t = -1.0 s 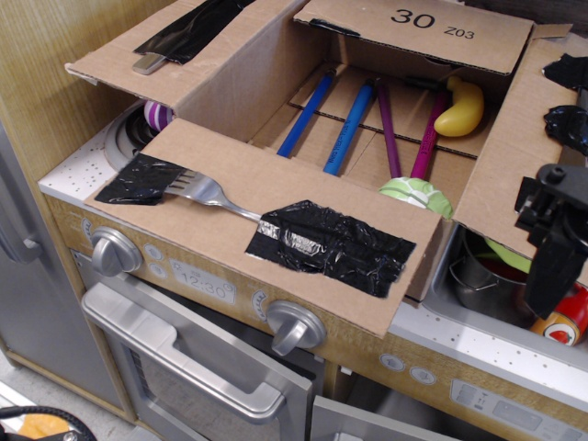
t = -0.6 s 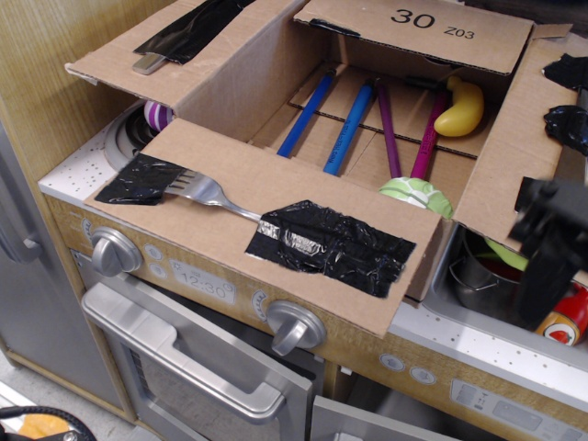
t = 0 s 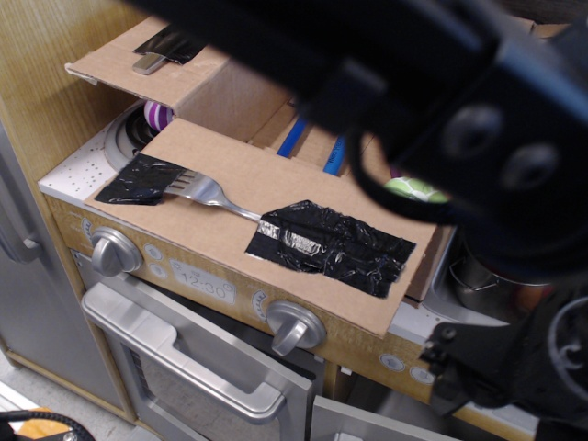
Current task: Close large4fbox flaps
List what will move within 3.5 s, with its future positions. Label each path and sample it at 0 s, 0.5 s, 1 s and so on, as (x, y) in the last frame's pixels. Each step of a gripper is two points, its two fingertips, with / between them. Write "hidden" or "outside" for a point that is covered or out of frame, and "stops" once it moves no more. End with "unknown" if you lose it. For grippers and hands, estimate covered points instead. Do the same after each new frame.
cardboard box flap with taped fork: (271, 219) (271, 219) (268, 206) (276, 159) (298, 114) (315, 111) (319, 134) (322, 152)
black robot gripper: (439, 413)/(510, 439) (355, 393)/(422, 439) (317, 354)/(383, 416) (329, 258)/(395, 325) (352, 158)/(409, 229) (367, 120)/(419, 187) (373, 124)/(424, 180) (379, 127)/(427, 175)

